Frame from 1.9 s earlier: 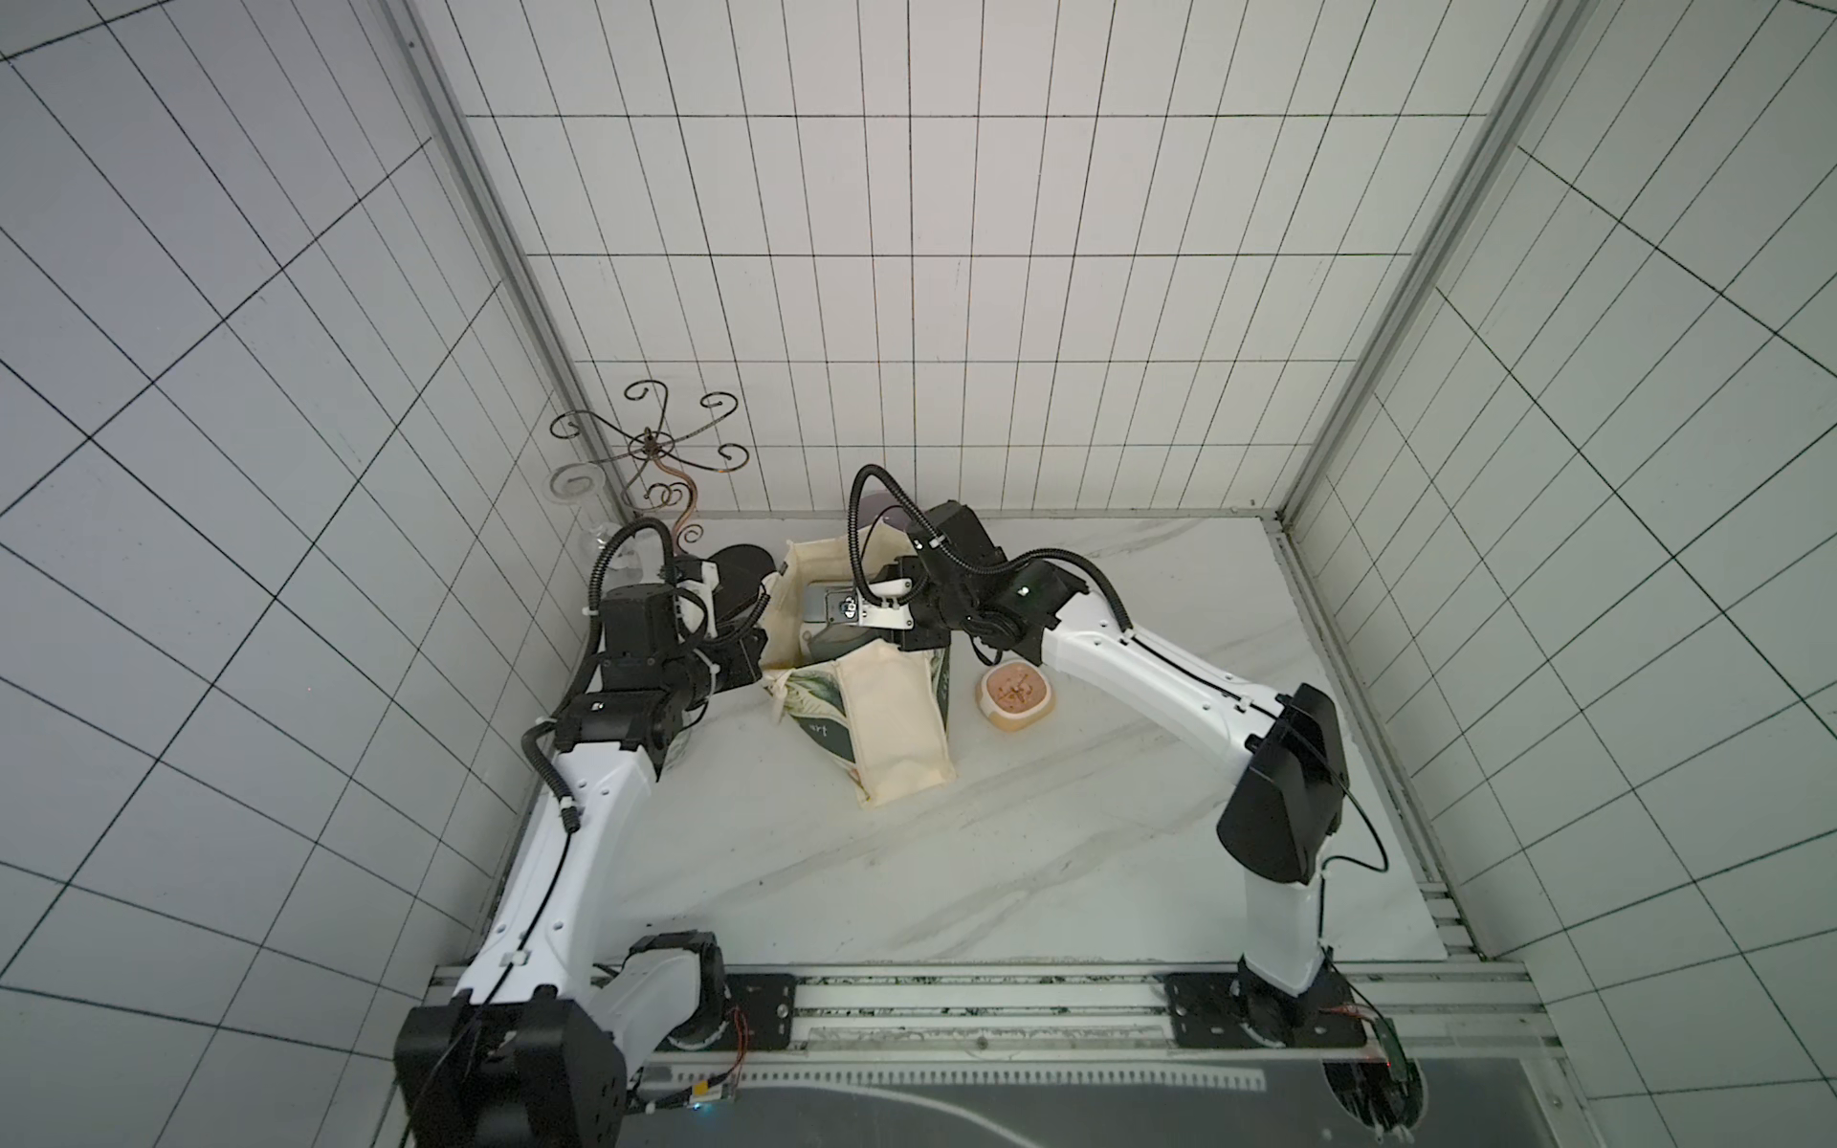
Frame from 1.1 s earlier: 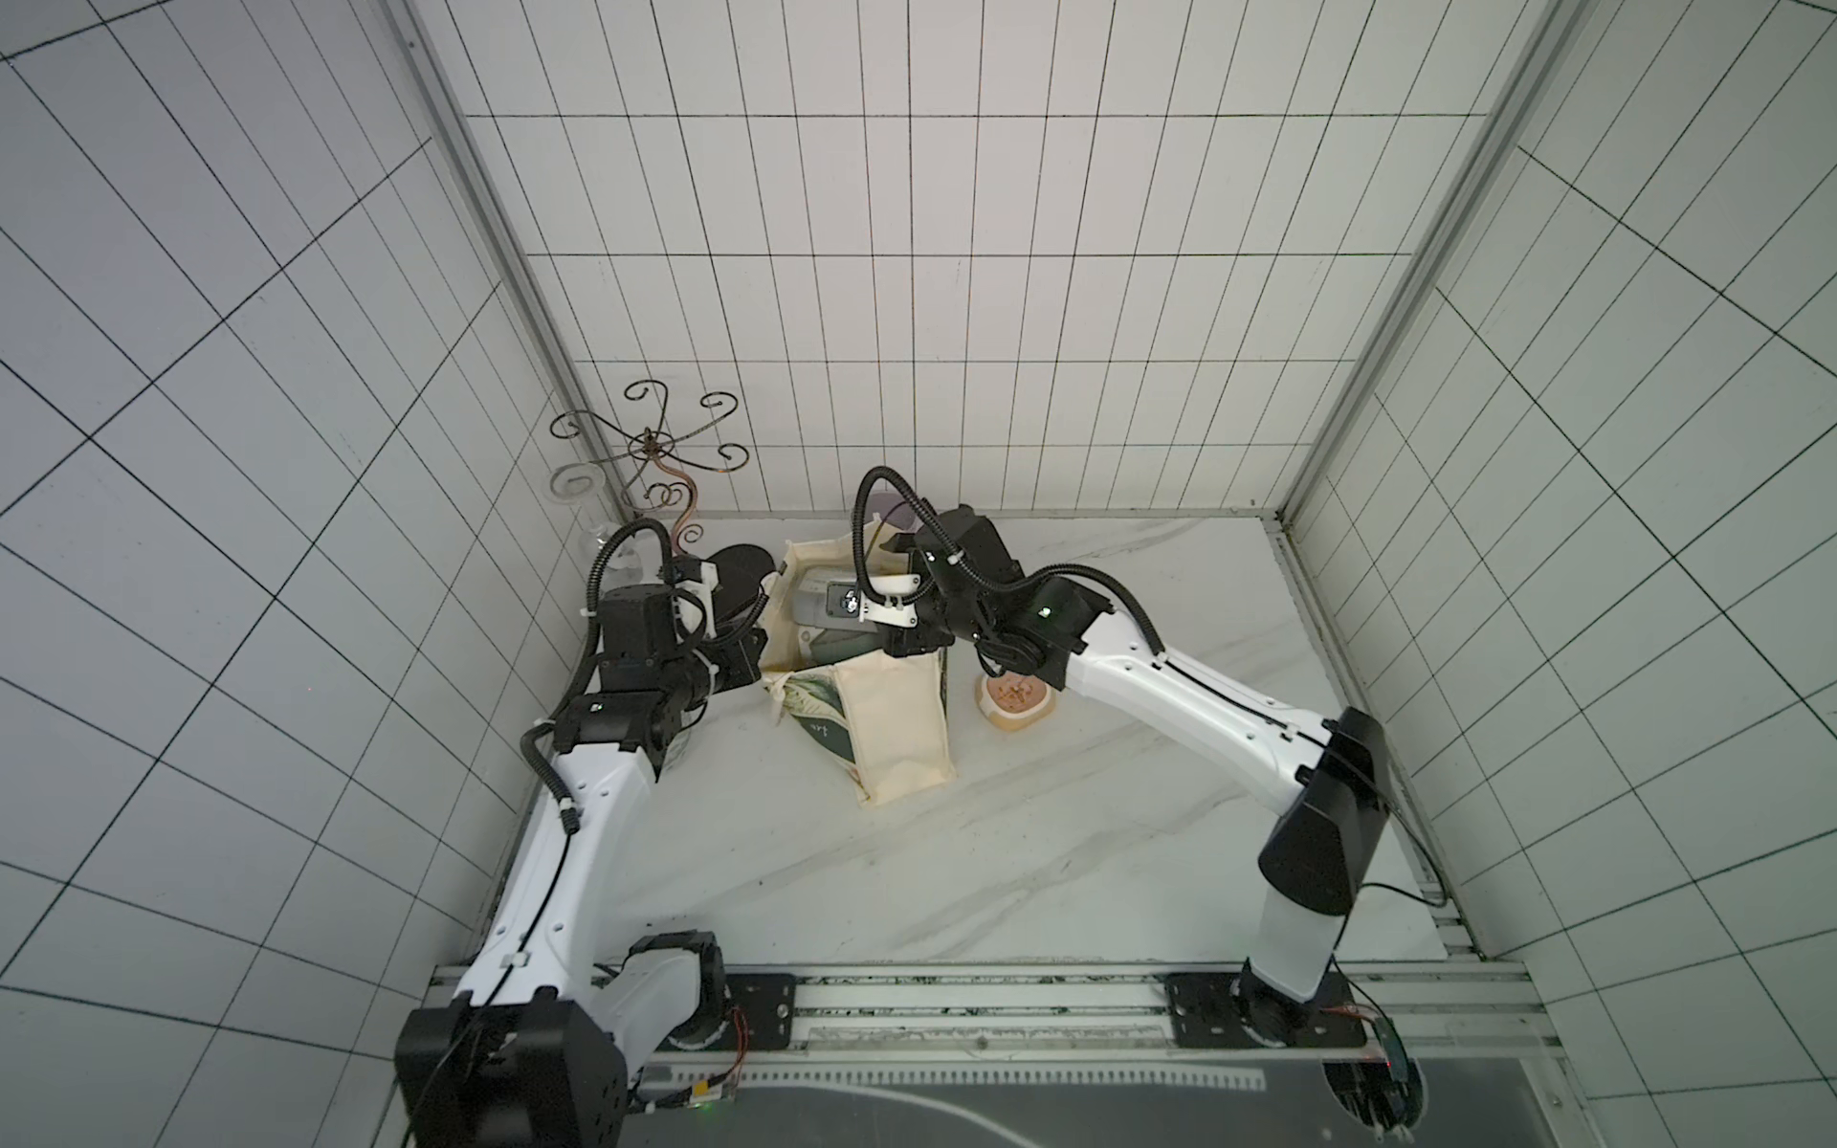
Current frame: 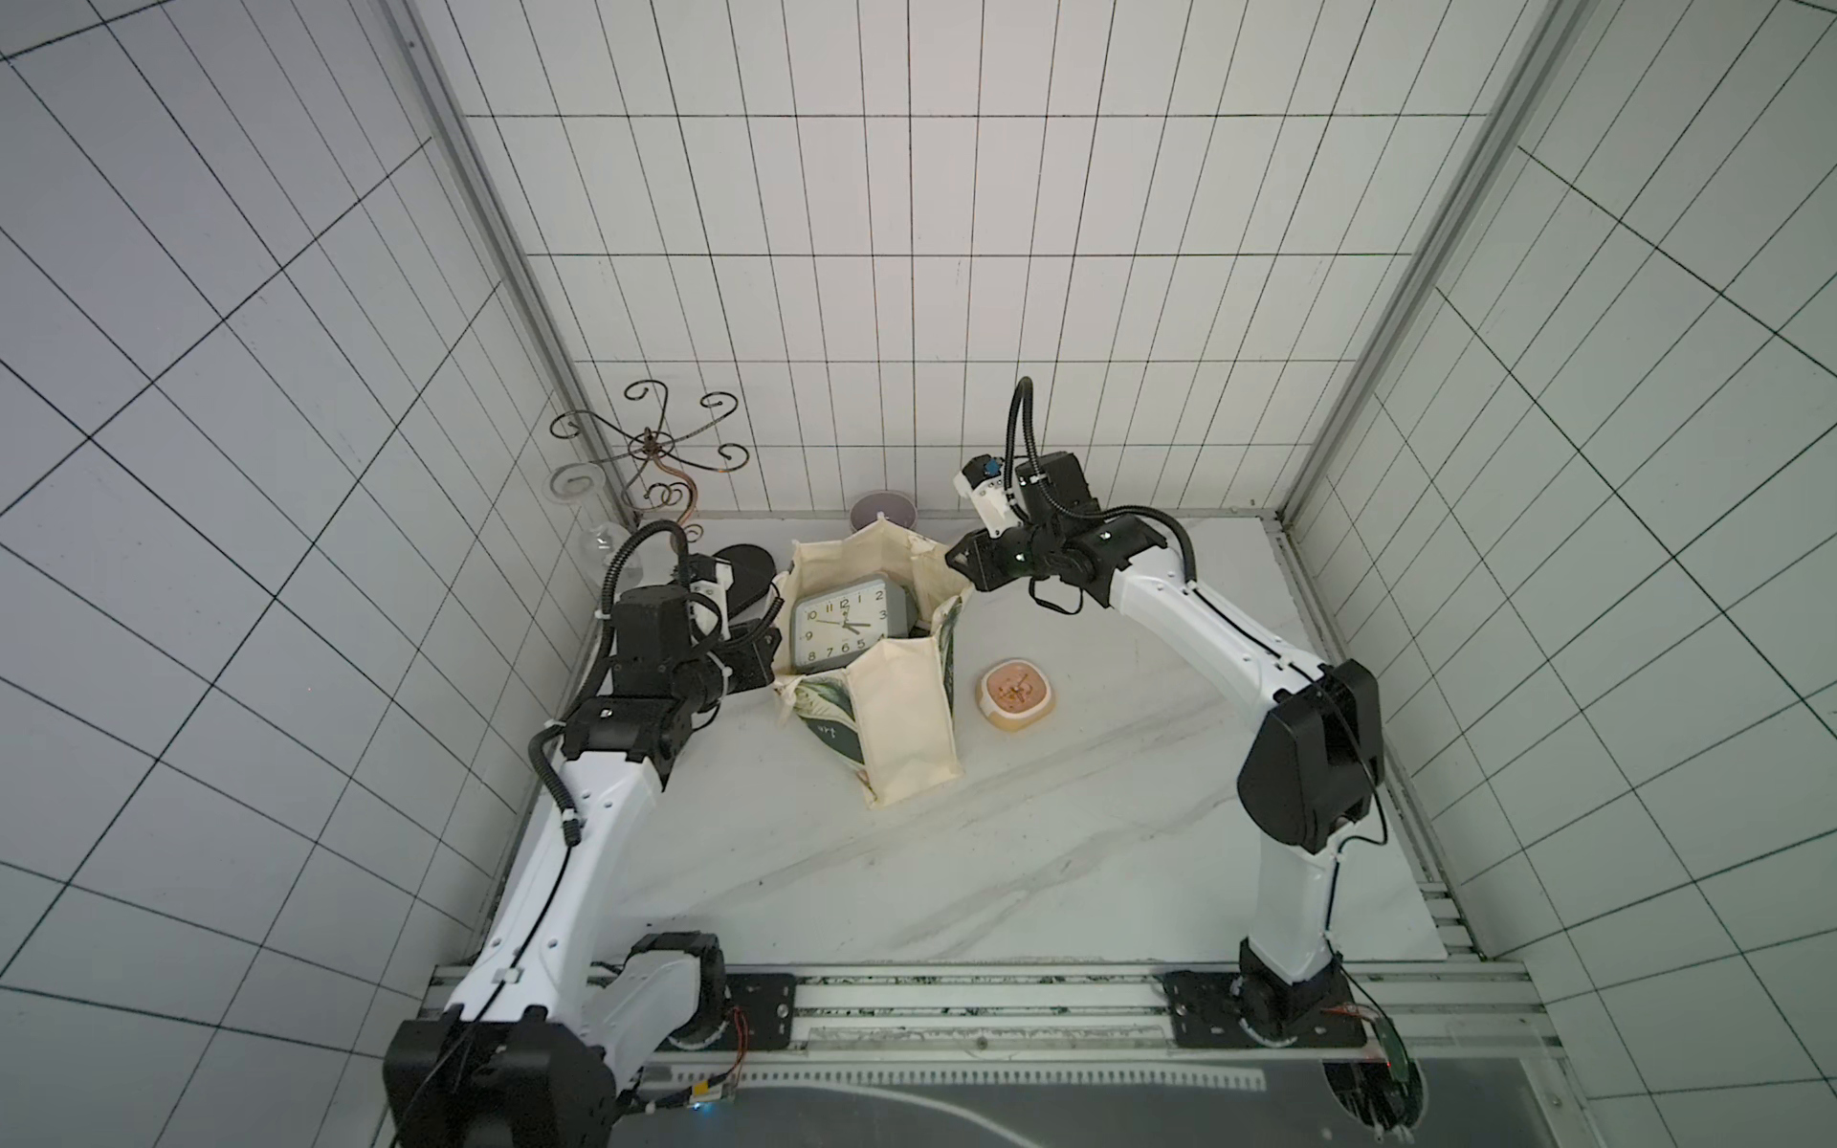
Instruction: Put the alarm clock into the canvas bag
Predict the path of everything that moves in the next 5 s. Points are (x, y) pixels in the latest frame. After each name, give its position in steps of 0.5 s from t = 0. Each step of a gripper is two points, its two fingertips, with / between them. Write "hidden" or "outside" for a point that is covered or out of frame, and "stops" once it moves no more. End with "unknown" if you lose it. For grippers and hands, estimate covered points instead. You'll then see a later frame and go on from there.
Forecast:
round orange alarm clock: (1013, 695) (1013, 695) (1013, 695) (1013, 695) (1013, 695) (1013, 695) (1013, 695) (1013, 695) (1063, 703) (1085, 700) (1080, 700)
robot's left gripper: (779, 635)/(780, 635) (771, 590)/(773, 589) (760, 615)/(762, 614) (745, 591)/(791, 581) (947, 574)/(1002, 596) (1042, 655)/(1086, 677) (994, 683)/(1036, 702) (978, 678)/(1036, 697) (1025, 711)/(1080, 728) (1031, 690)/(1078, 701) (1049, 681)/(1089, 689)
robot's right gripper: (947, 559)/(955, 556) (949, 550)/(951, 549) (945, 557)/(947, 556) (998, 569)/(1054, 550) (1096, 645)/(1140, 655) (1082, 654)/(1116, 670) (1091, 669)/(1119, 690) (1087, 668)/(1113, 691) (1096, 672)/(1124, 696) (1115, 689)/(1140, 709) (1105, 707)/(1124, 730)

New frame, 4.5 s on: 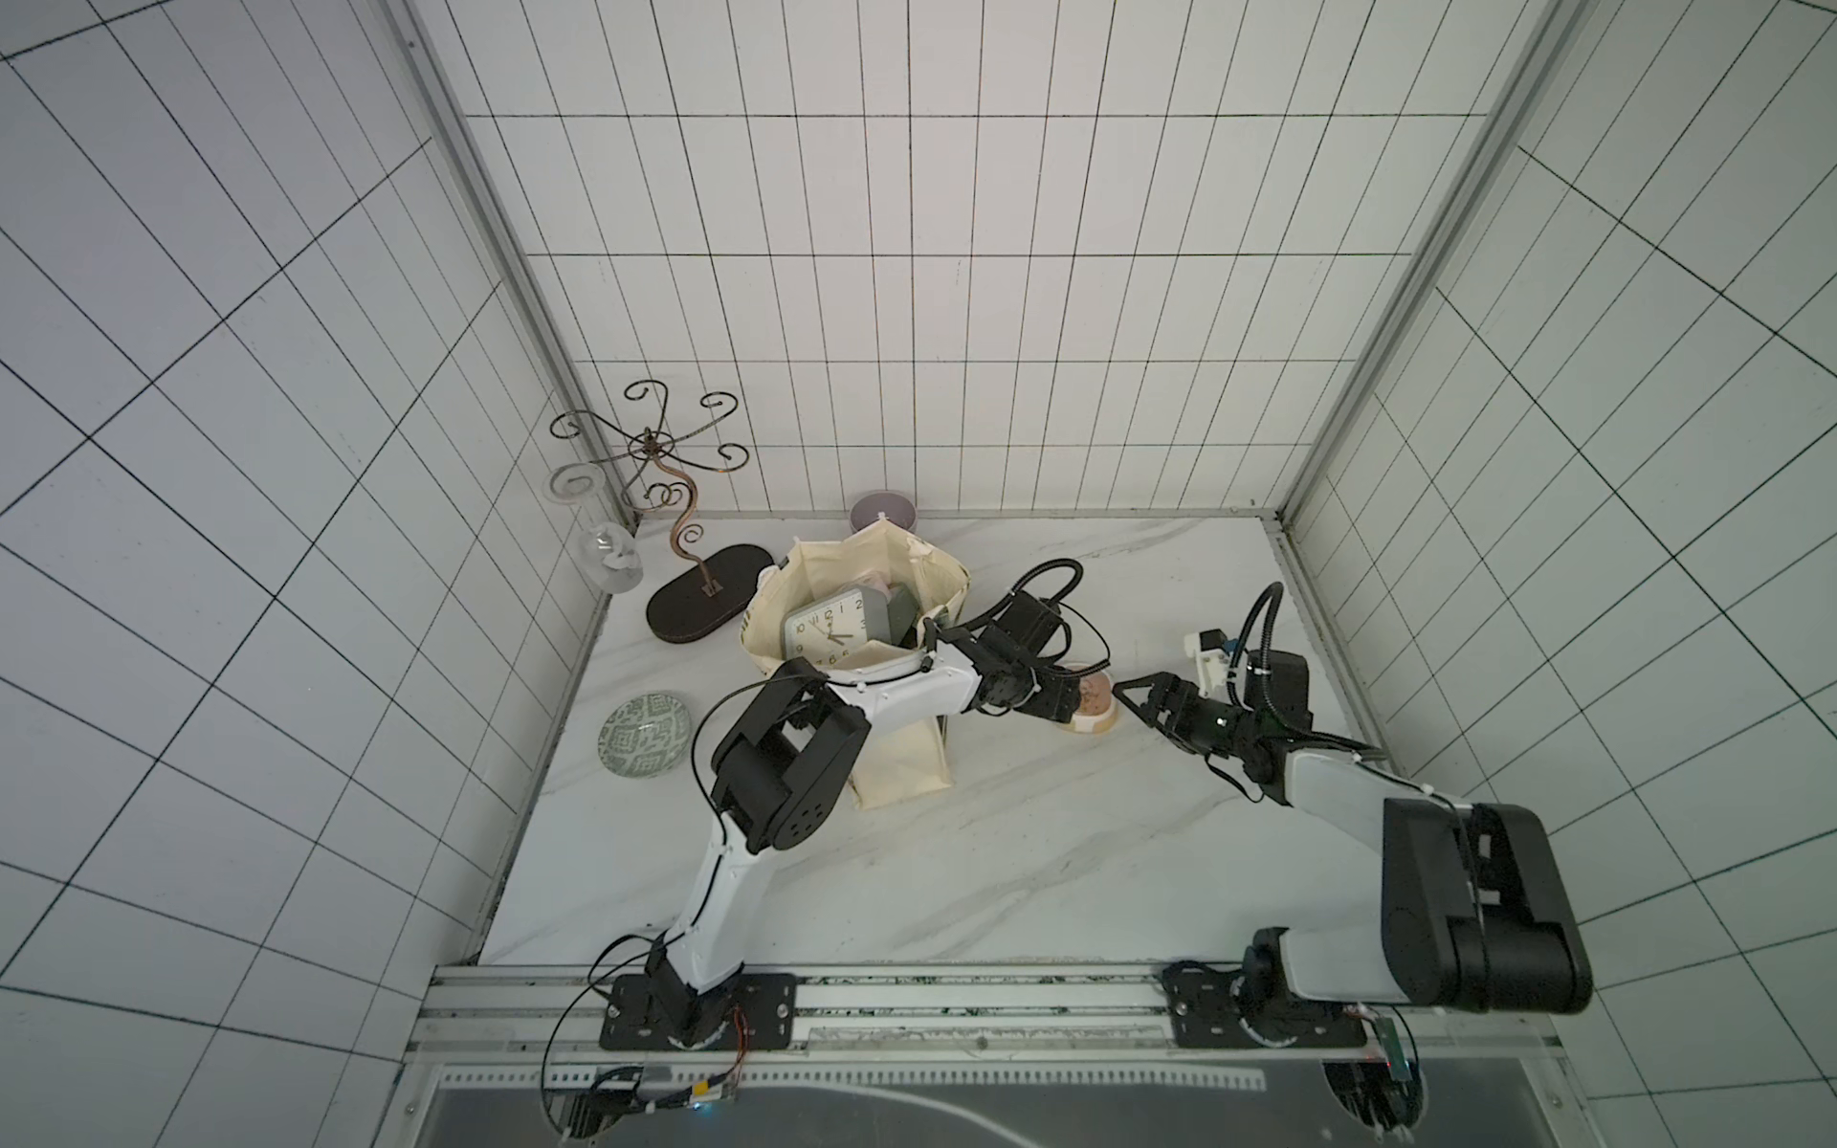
round orange alarm clock: (1085, 700) (1080, 700) (1082, 693) (1087, 689) (1086, 684) (1083, 677) (1082, 674) (1083, 676) (1085, 677) (1118, 659) (1077, 566)
robot's left gripper: (1033, 692)/(1081, 704) (1049, 680)/(1089, 688) (1052, 685)/(1084, 691) (1051, 682)/(1082, 687) (1055, 681)/(1083, 686) (1056, 674)/(1079, 677) (1057, 666)/(1079, 669) (1062, 664)/(1083, 667) (1064, 665)/(1082, 667) (1091, 645)/(1110, 650) (998, 527)/(1046, 544)
robot's right gripper: (1115, 688)/(1140, 707) (1106, 707)/(1125, 729) (1101, 697)/(1116, 720) (1116, 677)/(1141, 706) (1106, 676)/(1123, 697) (1106, 658)/(1113, 683) (1108, 654)/(1112, 677) (1093, 662)/(1098, 686) (1088, 672)/(1092, 689) (1116, 650)/(1121, 663) (1112, 569)/(1125, 572)

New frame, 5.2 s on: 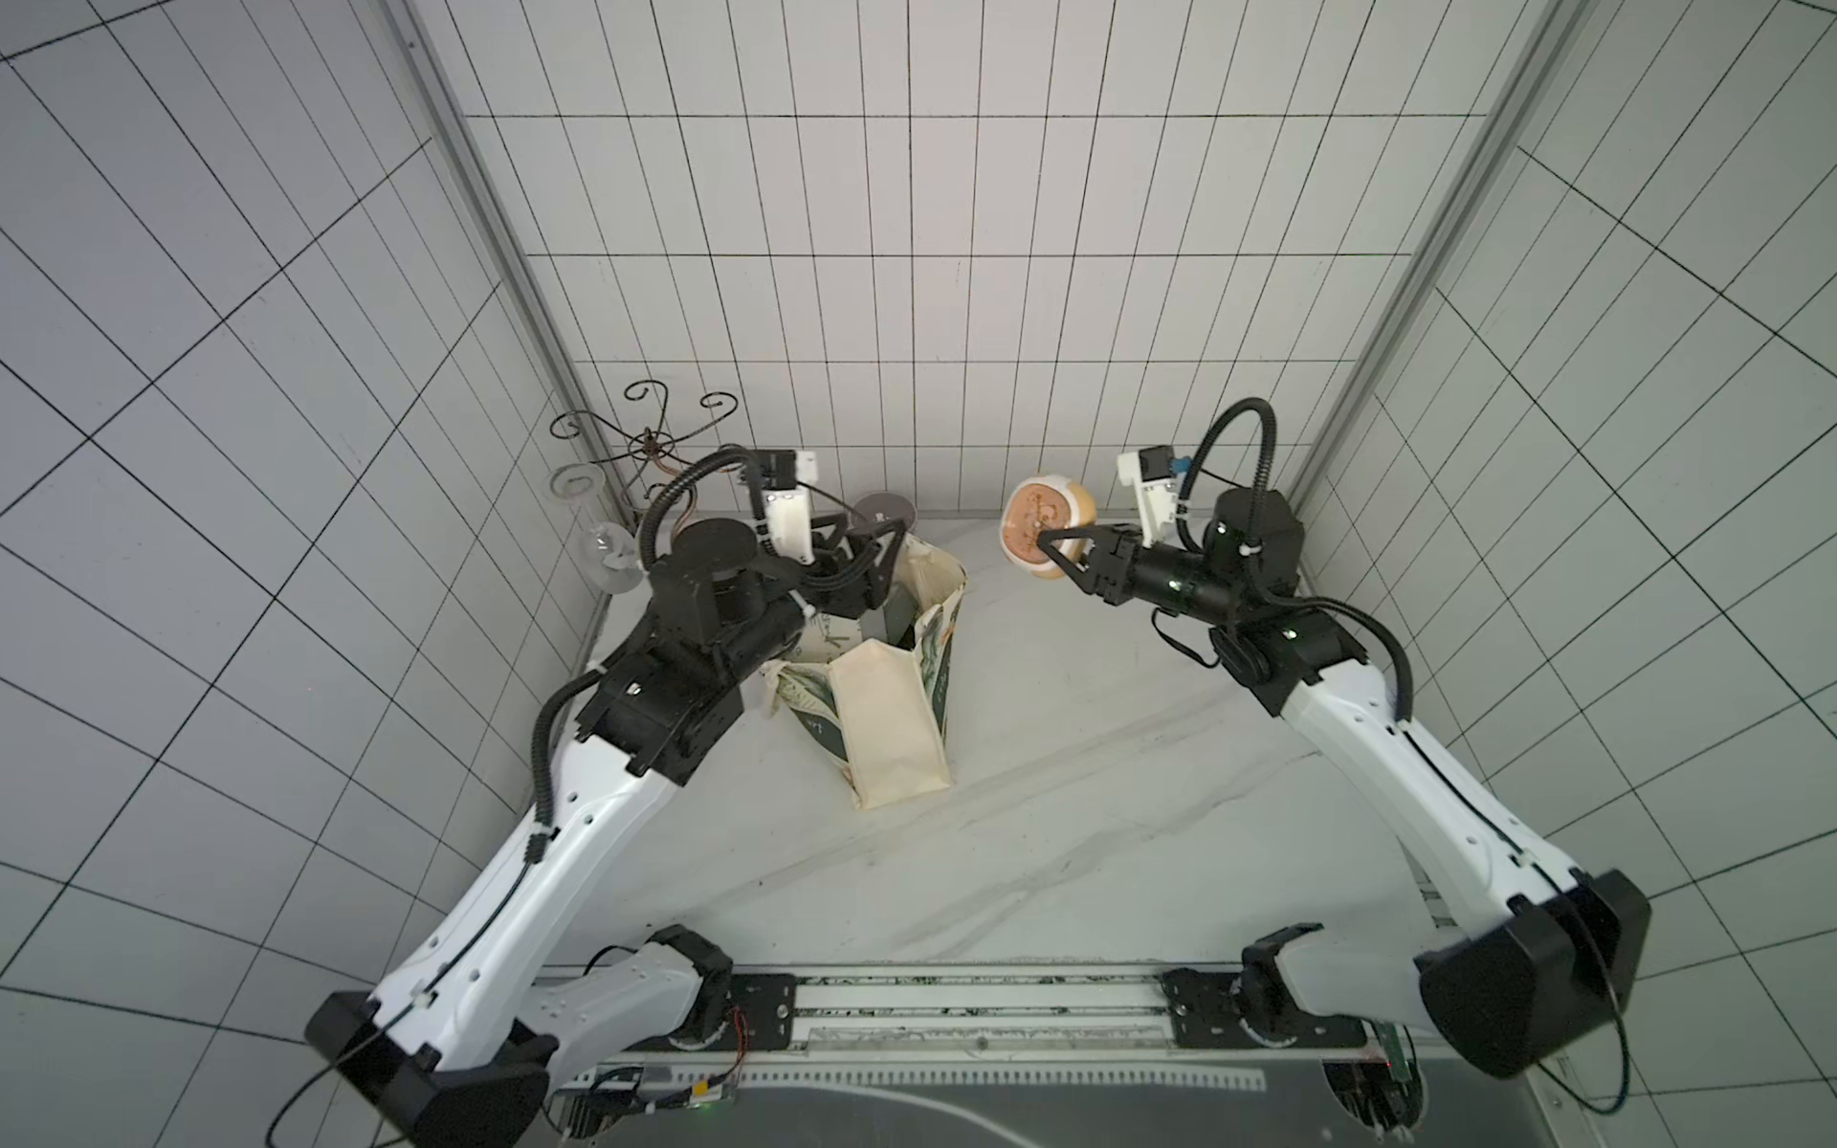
cream canvas bag with leaf print: (867, 657) (867, 657) (869, 657) (870, 657) (870, 657) (909, 644) (984, 619) (1022, 612) stops
grey square alarm clock: (838, 629) (835, 626) (835, 626) (835, 626) (835, 626) (878, 619) (957, 608) (994, 596) stops
round orange alarm clock: (1048, 525) (910, 551) (908, 599) (909, 609) (910, 608) (948, 600) (1019, 583) (1061, 575) stops
robot's left gripper: (852, 520)/(905, 526) (705, 618)/(765, 602) (708, 633)/(762, 617) (740, 629)/(771, 620) (750, 626)/(770, 620) (760, 623)/(773, 619) (879, 587)/(881, 587) (938, 552)/(949, 551) (725, 535)/(796, 512) (680, 666)/(751, 642) (689, 659)/(760, 641)
robot's right gripper: (1039, 538)/(1053, 536) (902, 559)/(922, 554) (874, 579)/(931, 556) (956, 516)/(998, 504) (941, 558)/(960, 552) (951, 576)/(953, 576) (1039, 544)/(1041, 543) (1096, 531)/(1125, 533) (1218, 551)/(1281, 575) (1211, 641)/(1279, 659) (1191, 642)/(1261, 649)

